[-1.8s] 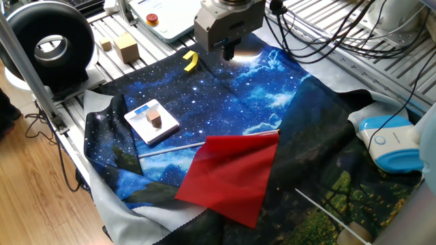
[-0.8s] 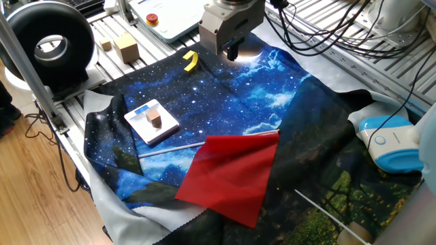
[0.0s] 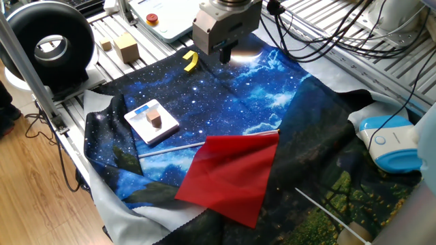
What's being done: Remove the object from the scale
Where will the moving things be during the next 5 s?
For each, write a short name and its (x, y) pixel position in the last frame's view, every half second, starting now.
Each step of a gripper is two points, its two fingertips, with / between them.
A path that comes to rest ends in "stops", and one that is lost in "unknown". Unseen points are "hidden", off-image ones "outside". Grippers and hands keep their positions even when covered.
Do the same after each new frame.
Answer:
gripper: (224, 63)/(227, 62) (223, 65)/(226, 64) (225, 63)/(227, 62) (227, 61)/(229, 59) (226, 56)/(228, 55) (228, 56)/(230, 55) (231, 56)/(232, 54) (201, 49)/(203, 48) (149, 65)/(151, 64) (131, 90)/(133, 89) (131, 100)/(140, 96)

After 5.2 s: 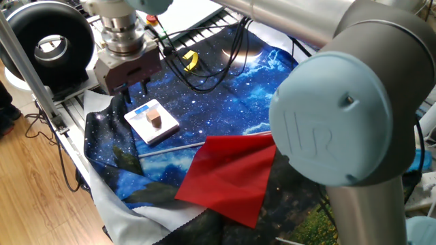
gripper: (130, 102)/(145, 94) (132, 104)/(161, 91) (140, 112)/(161, 102) (143, 119)/(160, 111) (146, 121)/(161, 114) (147, 121)/(161, 115) (147, 121)/(161, 115) (149, 120)/(157, 117) (149, 119)/(157, 116) (149, 117)/(156, 114) (150, 111)/(154, 109)

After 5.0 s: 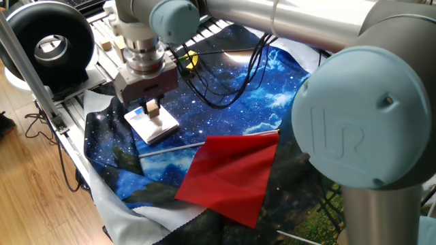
small wooden cube: (152, 109) (160, 97) (171, 92) (184, 85) stops
gripper: (150, 111)/(154, 110) (156, 102)/(159, 101) (170, 91)/(172, 90) (182, 85)/(185, 84) (187, 85)/(188, 84) (185, 85)/(187, 84) stops

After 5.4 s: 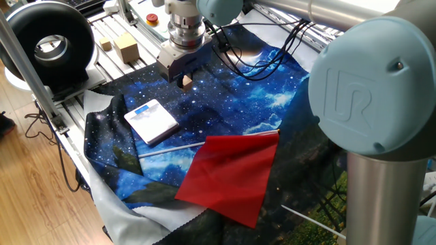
gripper: (183, 85)/(185, 84) (184, 86)/(186, 85) (187, 87)/(189, 86) (189, 90)/(191, 89) (189, 91)/(191, 90) (187, 91)/(189, 90) (184, 90)/(186, 89) (185, 91)/(187, 90) (185, 92)/(186, 91) (182, 95)/(190, 89) (181, 95)/(191, 88)

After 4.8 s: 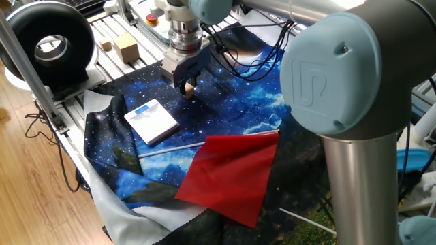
gripper: (182, 95)/(192, 88) (179, 95)/(190, 89) (182, 93)/(193, 86) (183, 89)/(191, 83) (174, 89)/(181, 85) (174, 87)/(176, 86) (176, 87)/(178, 86) (177, 86)/(179, 85) (177, 87)/(179, 86) (175, 87)/(177, 86) (174, 86)/(176, 85)

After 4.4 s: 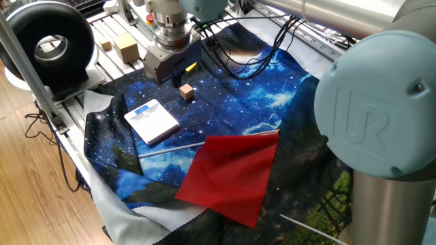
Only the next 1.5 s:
gripper: (175, 87)/(177, 86) (174, 86)/(176, 85) (172, 87)/(175, 86) (172, 70)/(174, 68)

